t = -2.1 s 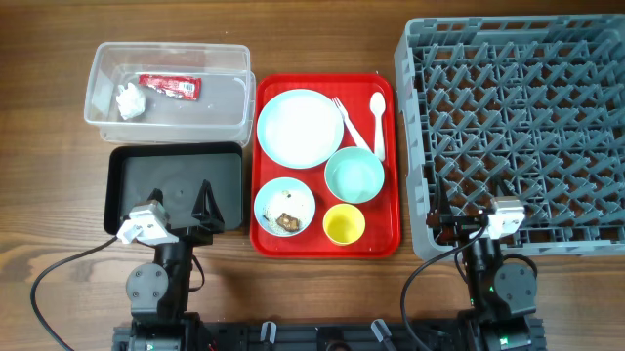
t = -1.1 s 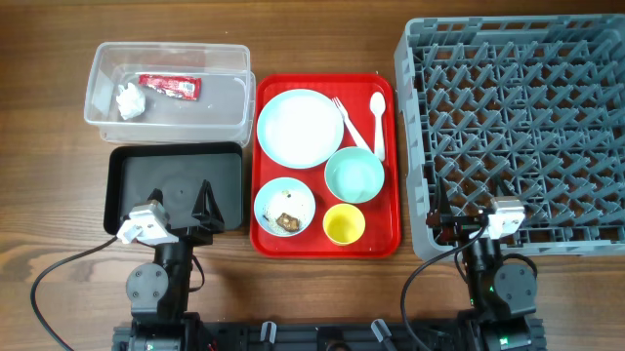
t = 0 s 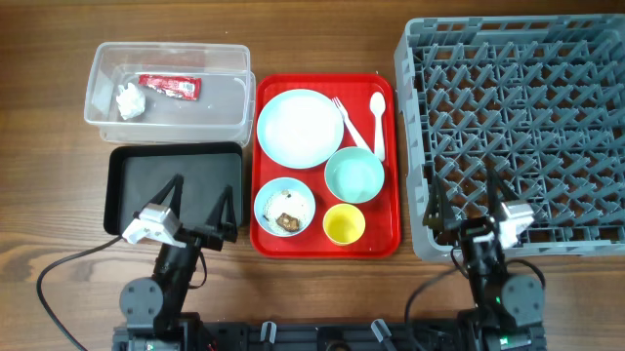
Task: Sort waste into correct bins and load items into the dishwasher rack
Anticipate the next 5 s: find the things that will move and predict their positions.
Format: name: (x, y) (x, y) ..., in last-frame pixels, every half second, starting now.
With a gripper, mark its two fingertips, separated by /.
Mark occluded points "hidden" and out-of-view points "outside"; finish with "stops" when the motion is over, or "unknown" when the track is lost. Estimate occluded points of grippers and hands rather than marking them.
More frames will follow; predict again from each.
yellow cup: (344, 223) (344, 223) (344, 223) (343, 222) (331, 191) (314, 147) (314, 162) (374, 157) (447, 166) (452, 194) (444, 192)
robot's left gripper: (181, 175)/(228, 185) (180, 165)/(227, 168) (263, 191)/(303, 189) (322, 215)/(336, 219) (317, 182)/(317, 182) (309, 154)/(309, 154) (315, 161)/(315, 161) (310, 147)/(316, 150) (306, 144)/(313, 146) (306, 144)/(313, 146) (291, 179)/(324, 177)
robot's right gripper: (434, 175)/(485, 166) (426, 170)/(478, 155) (395, 152)/(439, 144) (398, 150)/(443, 147) (392, 147)/(427, 140) (333, 185)/(352, 140) (325, 179)/(330, 150) (365, 170)/(380, 147) (465, 177)/(495, 189) (444, 175)/(482, 187) (451, 145)/(490, 147)

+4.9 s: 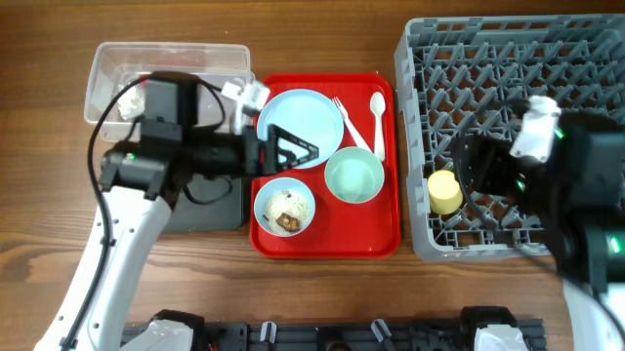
light blue bowl: (284, 207) (284, 207) (276, 201) (255, 186) (220, 173) (220, 171) (229, 181) (238, 192) (243, 198) hidden hidden
brown food scrap: (288, 222) (288, 222) (288, 222) hidden (207, 192) (196, 196) hidden hidden hidden (196, 196) hidden
white rice: (286, 211) (286, 211) (286, 211) hidden (212, 188) (207, 198) (207, 195) stops
robot's left gripper: (296, 158)/(317, 154) (297, 197)/(322, 200) (308, 206)/(308, 206) (286, 178)/(286, 178) (226, 162)/(226, 162) (207, 150)/(207, 150) (215, 159)/(215, 159) (210, 156)/(210, 156) (296, 198)/(296, 198) (302, 204)/(317, 206) (297, 171)/(324, 174)
robot's right gripper: (452, 144)/(492, 151) (445, 148)/(483, 148) (444, 149)/(483, 149) (445, 146)/(484, 145) stops

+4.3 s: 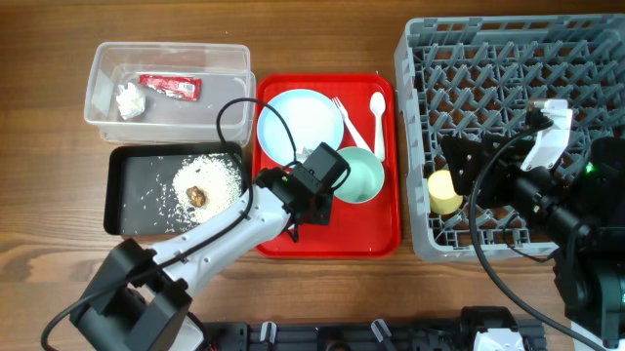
robot's left gripper: (307, 205)/(311, 206) (305, 188)/(327, 191) (281, 154)/(306, 154) (265, 138)/(294, 135) (235, 136)/(276, 133) (230, 126)/(284, 122) (263, 131)/(304, 132) (144, 150)/(205, 138) (135, 167)/(196, 152) (135, 167)/(196, 153) (130, 162)/(185, 149)
robot's right gripper: (443, 140)/(482, 139) (442, 141)/(483, 140) (440, 143)/(483, 142) (437, 143)/(485, 142) (436, 144)/(485, 144) (436, 144)/(485, 144) (432, 138)/(480, 141) (455, 156)/(515, 138) (451, 164)/(508, 151) stops

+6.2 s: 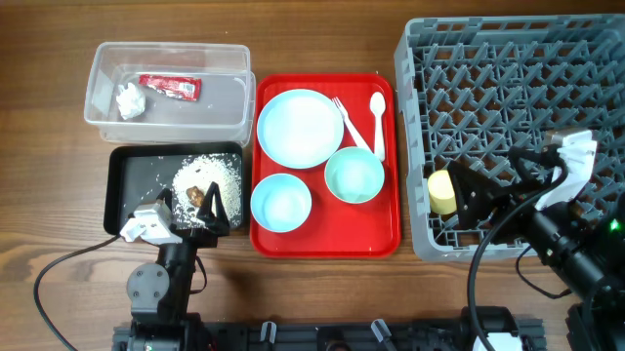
light blue bowl: (281, 203) (281, 203) (281, 203) (312, 169) (433, 106) (548, 101) (536, 115) (507, 123) (493, 127) (489, 128) (487, 128)
mint green bowl: (355, 175) (355, 175) (355, 175) (355, 175) (355, 175) (355, 175) (355, 175) (355, 175) (354, 175) (352, 175) (409, 160)
robot's right gripper: (450, 164)/(508, 152) (379, 173)/(412, 160) (300, 190)/(324, 179) (313, 196)/(313, 196) (511, 100)/(511, 100) (557, 99)/(557, 99) (563, 111)/(563, 111) (506, 117)/(523, 112) (383, 140)/(406, 135) (367, 165)/(389, 160) (399, 161)/(399, 161)

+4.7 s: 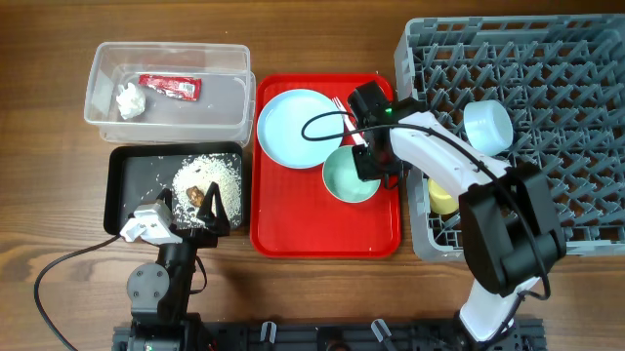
mint green bowl: (352, 175) (447, 150) (542, 125) (596, 110) (587, 110) hidden hidden (540, 127) stops
light blue plate: (300, 129) (300, 129) (300, 129) (300, 129) (300, 129) (300, 129) (300, 129) (300, 129) (300, 129) (316, 112) (510, 47)
robot's right gripper: (378, 172)/(379, 171) (474, 97)/(474, 97) outside outside (604, 109)/(604, 109) (528, 100)/(554, 98) (322, 170)/(359, 150) (317, 141)/(347, 142) (332, 150)/(341, 153) (362, 119)/(363, 119) (584, 53)/(584, 53)

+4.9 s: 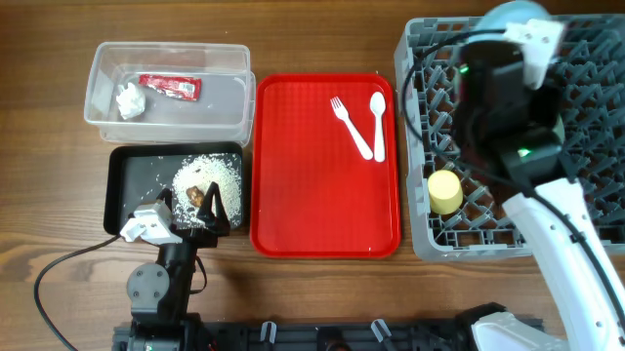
light blue plate: (510, 47) hidden (549, 34) (508, 35) (497, 45) (493, 52) stops
white plastic fork: (352, 128) (352, 128) (352, 128) (352, 128) (352, 128) (352, 128) (352, 128) (352, 128) (355, 131) (390, 120) (433, 103)
robot's right gripper: (559, 64)/(559, 65) outside (612, 21)/(613, 21) (559, 16)/(560, 16) (533, 16)/(561, 9) (422, 54)/(458, 33) (328, 130)/(358, 117) (343, 126)/(364, 118) (358, 139)/(360, 138) (395, 100)/(398, 100) (422, 106)/(441, 104)

